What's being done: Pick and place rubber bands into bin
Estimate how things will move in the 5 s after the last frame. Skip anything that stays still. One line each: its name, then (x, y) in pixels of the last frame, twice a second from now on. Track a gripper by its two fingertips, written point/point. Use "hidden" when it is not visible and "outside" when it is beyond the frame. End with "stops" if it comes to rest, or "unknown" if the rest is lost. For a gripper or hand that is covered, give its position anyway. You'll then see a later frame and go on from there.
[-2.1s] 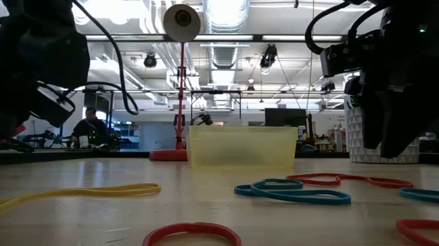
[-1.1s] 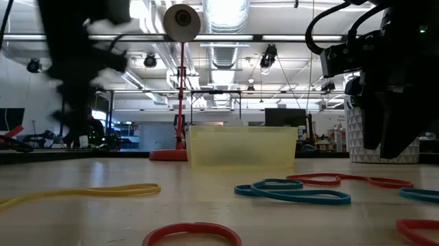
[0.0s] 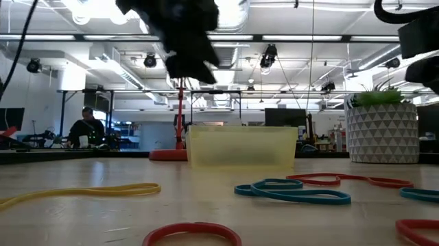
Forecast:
red rubber band: (350, 180) (351, 180) (348, 180) (342, 180) (294, 176) (294, 176) (294, 176) (294, 173) (295, 166) (230, 83) hidden
robot's left gripper: (214, 82)/(217, 66) (144, 69)/(141, 52) (120, 68)/(114, 49) (121, 69)/(116, 51) (124, 68)/(120, 52) (125, 68)/(121, 51) (124, 69)/(120, 52) (122, 72)/(118, 56) (123, 73)/(119, 60) (128, 72)/(126, 59) (134, 68)/(133, 53)
robot's right gripper: outside (368, 162)/(346, 153) (358, 203)/(341, 193) (330, 198)/(330, 197) (235, 98)/(235, 98) (270, 116)/(269, 117) (291, 175)/(276, 169) (279, 190)/(276, 189) (252, 103)/(252, 103) (235, 89)/(235, 89) (300, 93)/(292, 94)

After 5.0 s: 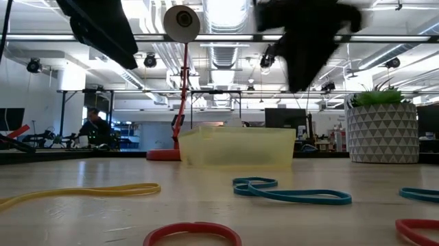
yellow rubber band: (79, 193) (79, 193) (79, 193) (79, 193) (79, 193) (76, 193) (71, 192) stops
robot's left gripper: (134, 68)/(133, 53) (184, 52)/(165, 34) (274, 128)/(252, 135) (258, 159)/(240, 160) (264, 207)/(244, 216) (175, 205)/(175, 205) (224, 46)/(224, 46) (232, 88)/(237, 87) (190, 15)/(196, 2) (186, 67)/(194, 66) (165, 105)/(167, 106)
robot's right gripper: (300, 93)/(292, 94) outside outside outside outside outside outside outside outside (292, 62)/(300, 72) (261, 119)/(271, 123)

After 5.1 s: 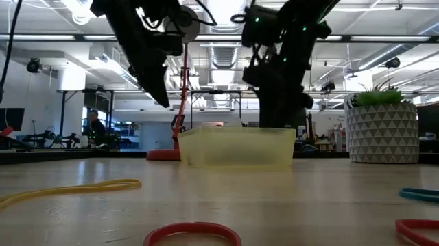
translucent yellow bin: (237, 146) (251, 147) (265, 147) stops
robot's left gripper: (165, 104)/(167, 105) (162, 94)/(166, 94) (192, 90)/(191, 88) (207, 124)/(207, 123) (209, 142)/(208, 143) (203, 157)/(202, 158) (205, 159)/(205, 159) (205, 155)/(205, 155) (216, 124)/(216, 124) (205, 145)/(206, 145) (204, 153)/(206, 153)
robot's right gripper: (262, 131)/(272, 134) (275, 113)/(281, 124) (255, 34)/(260, 42) (286, 46)/(293, 52) (285, 57)/(292, 61) (285, 59)/(293, 63) (287, 61)/(295, 65) (290, 66)/(298, 69) stops

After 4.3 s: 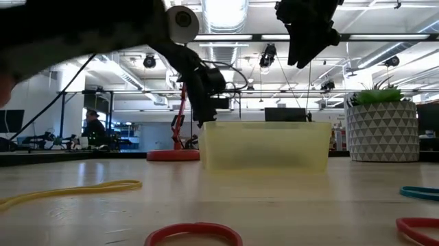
robot's left gripper: (210, 139)/(210, 139) (206, 149)/(207, 149) (206, 155)/(207, 155) (207, 154)/(207, 154) (213, 110)/(213, 110) (228, 84)/(228, 84) (236, 92)/(239, 88) (201, 66)/(195, 56) (99, 77)/(80, 67) (75, 57)/(55, 41) (65, 49)/(40, 26)
robot's right gripper: (291, 67)/(298, 70) (291, 68)/(298, 70) (292, 69)/(300, 72) (295, 71)/(302, 74) (295, 72)/(302, 73) (298, 69)/(302, 71) (338, 55)/(337, 58) outside outside outside outside

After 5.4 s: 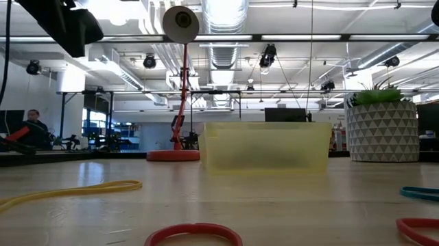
robot's left gripper: (79, 53)/(60, 32) (82, 57)/(64, 37) (80, 57)/(61, 39) (85, 58)/(65, 41) (81, 63)/(61, 47) (60, 62)/(33, 40) (67, 67)/(45, 48) (66, 69)/(43, 50) (67, 69)/(44, 50) (76, 66)/(56, 48) (96, 66)/(81, 51)
robot's right gripper: outside outside outside (327, 53)/(327, 53) outside outside outside outside outside (423, 92)/(423, 92) (290, 52)/(290, 52)

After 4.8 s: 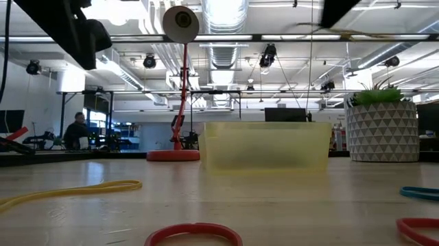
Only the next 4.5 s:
blue rubber band: hidden hidden hidden hidden hidden hidden hidden hidden (7, 181) (164, 70)
robot's left gripper: (90, 66)/(74, 50) (92, 64)/(80, 47) (49, 74)/(21, 52) outside outside outside outside outside outside (177, 63)/(177, 63)
robot's right gripper: (325, 32)/(325, 32) (282, 68)/(284, 68) (285, 50)/(292, 54) (383, 23)/(371, 36) (374, 35)/(362, 47) (368, 37)/(359, 49) (366, 36)/(361, 50) (365, 39)/(361, 52) (369, 51)/(364, 60) (370, 55)/(366, 64)

